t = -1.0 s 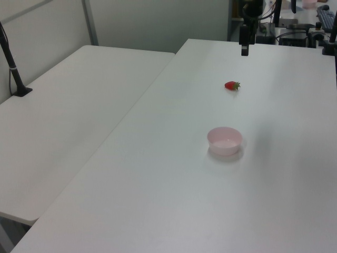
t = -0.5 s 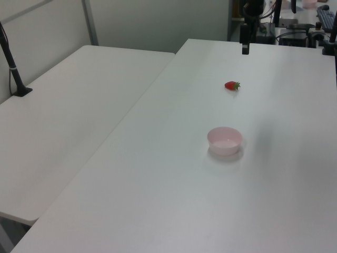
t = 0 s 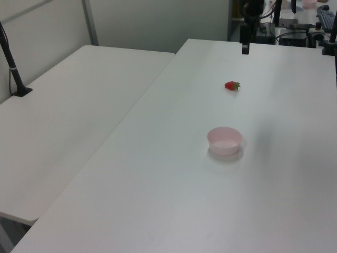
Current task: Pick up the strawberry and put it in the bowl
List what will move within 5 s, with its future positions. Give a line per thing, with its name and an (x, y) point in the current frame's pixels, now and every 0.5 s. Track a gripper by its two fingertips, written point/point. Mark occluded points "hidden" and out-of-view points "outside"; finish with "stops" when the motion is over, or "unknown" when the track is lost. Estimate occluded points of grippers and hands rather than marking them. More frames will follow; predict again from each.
red strawberry: (232, 85) (232, 85) (232, 85) (232, 85) (232, 85) (232, 85) (232, 85) (231, 86) (230, 83) (229, 90) (228, 121)
gripper: (252, 44)/(246, 54) (253, 43)/(246, 53) (252, 43)/(243, 53) (253, 45)/(243, 54) (251, 52)/(240, 61) (247, 68)/(236, 76) (245, 76)/(231, 82) (239, 84)/(227, 88) (233, 83)/(226, 87) (231, 87)/(227, 93) (232, 120)/(231, 127)

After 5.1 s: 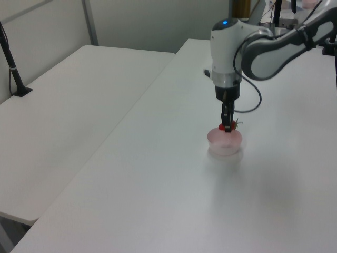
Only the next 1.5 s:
red strawberry: (228, 126) (224, 139) (221, 142) (221, 141)
gripper: (231, 123)/(229, 131) (229, 136)/(227, 145) (233, 98)/(226, 112) (253, 53)/(245, 65)

